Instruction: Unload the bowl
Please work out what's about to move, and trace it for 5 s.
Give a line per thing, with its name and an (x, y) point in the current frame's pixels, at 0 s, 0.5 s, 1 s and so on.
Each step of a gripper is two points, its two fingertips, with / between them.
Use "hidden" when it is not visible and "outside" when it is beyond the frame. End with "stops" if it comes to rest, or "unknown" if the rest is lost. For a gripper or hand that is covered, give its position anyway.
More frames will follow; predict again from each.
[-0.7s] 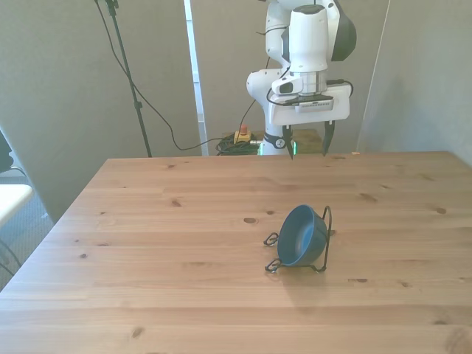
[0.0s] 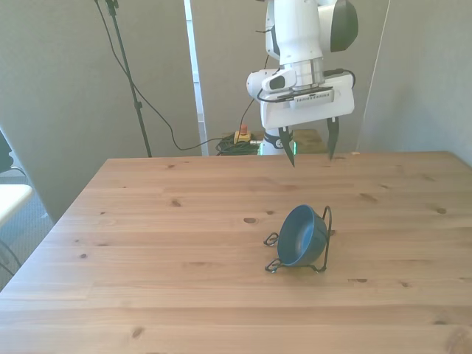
blue bowl: (302, 236) (302, 236) (302, 236) (302, 236) (302, 236) (300, 233) (295, 224) (290, 215) (292, 196) (298, 171) (301, 177)
gripper: (294, 163)/(328, 156) (298, 195)/(336, 185) (295, 214)/(332, 198) (288, 221)/(324, 203) (294, 224)/(327, 204) (301, 221)/(322, 208) (310, 217)/(313, 215) (311, 202)/(311, 202) (307, 173)/(307, 173) (314, 148)/(314, 148) (319, 170)/(319, 170)

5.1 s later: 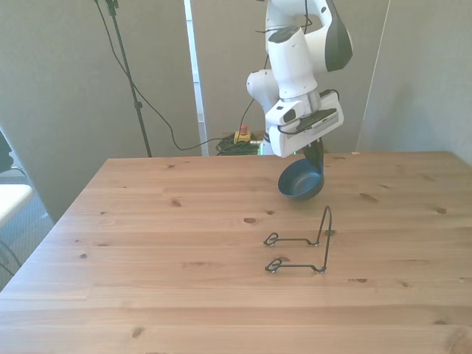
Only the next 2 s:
blue bowl: (301, 179) (293, 186) (289, 187) (285, 187) (282, 188)
gripper: (317, 173)/(317, 173) (311, 182)/(311, 182) (297, 190)/(298, 189) (291, 190)/(304, 189) (284, 180)/(310, 180)

